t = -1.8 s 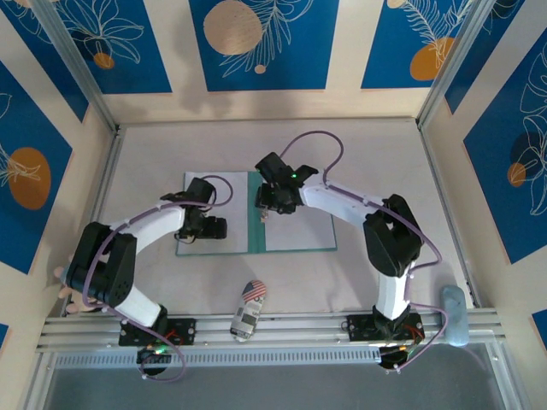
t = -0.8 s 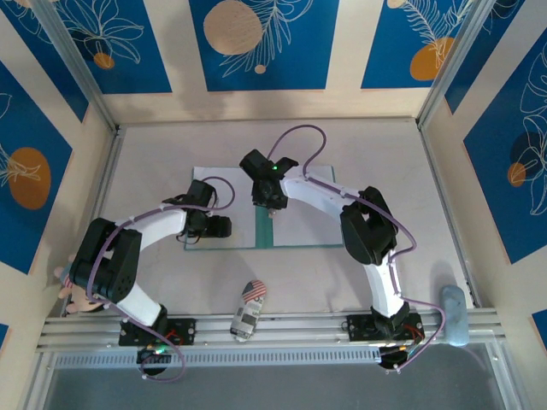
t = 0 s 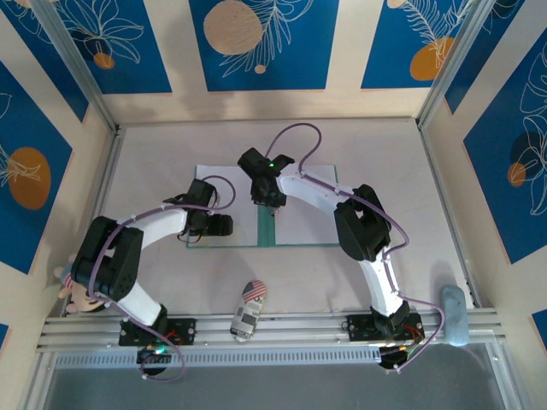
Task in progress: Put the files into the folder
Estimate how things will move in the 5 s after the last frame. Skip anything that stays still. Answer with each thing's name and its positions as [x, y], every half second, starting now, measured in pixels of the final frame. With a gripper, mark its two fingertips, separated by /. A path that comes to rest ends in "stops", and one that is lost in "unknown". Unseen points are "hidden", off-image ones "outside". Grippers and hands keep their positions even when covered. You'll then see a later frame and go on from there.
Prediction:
robot's right gripper: [264, 200]/[272, 201] [267, 200]/[275, 200] [270, 200]/[275, 201] [267, 199]/[276, 199] [269, 198]/[274, 199] [272, 199]/[274, 199] [276, 203]/[278, 203] [277, 205]/[278, 205] stops

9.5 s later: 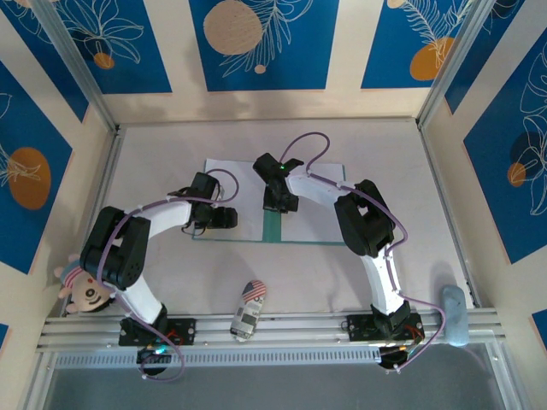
robot's right gripper: [280, 209]/[281, 209] [280, 210]/[281, 210] [281, 210]/[282, 210] [281, 211]/[282, 211] [280, 210]/[281, 210] [281, 205]/[282, 205] [283, 196]/[288, 196] [283, 193]/[291, 193] [274, 196]/[285, 197] stops

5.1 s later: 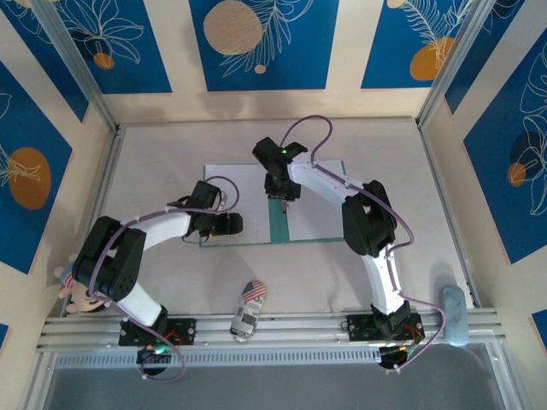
robot's right gripper: [277, 197]/[286, 198] [279, 199]/[284, 199] [278, 197]/[283, 198] [280, 200]/[284, 200] [281, 200]/[284, 200] [284, 203]/[286, 203] [285, 207]/[287, 207] [286, 211]/[288, 211] [289, 214]/[291, 214] [288, 211]/[289, 211] [285, 203]/[288, 203]

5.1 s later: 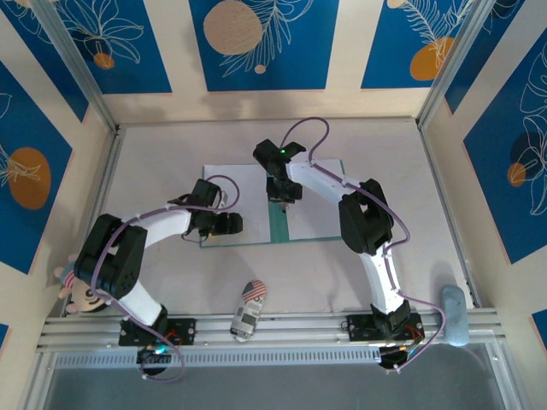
robot's right gripper: [282, 201]/[287, 201] [275, 192]/[284, 193] [278, 196]/[283, 196] [279, 196]/[283, 196] [279, 196]/[283, 196] [278, 196]/[283, 196] [280, 197]/[283, 197] [281, 197]/[284, 197] [283, 201]/[286, 201] [281, 199]/[286, 199] [276, 197]/[284, 197]

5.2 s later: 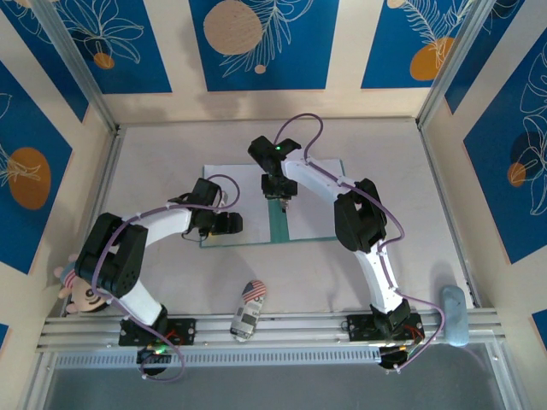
robot's right gripper: [277, 197]/[283, 197] [278, 197]/[284, 197] [278, 198]/[284, 198] [278, 197]/[283, 197] [279, 197]/[282, 197] [282, 201]/[284, 200] [284, 205]/[286, 205] [285, 207]/[286, 207] stops

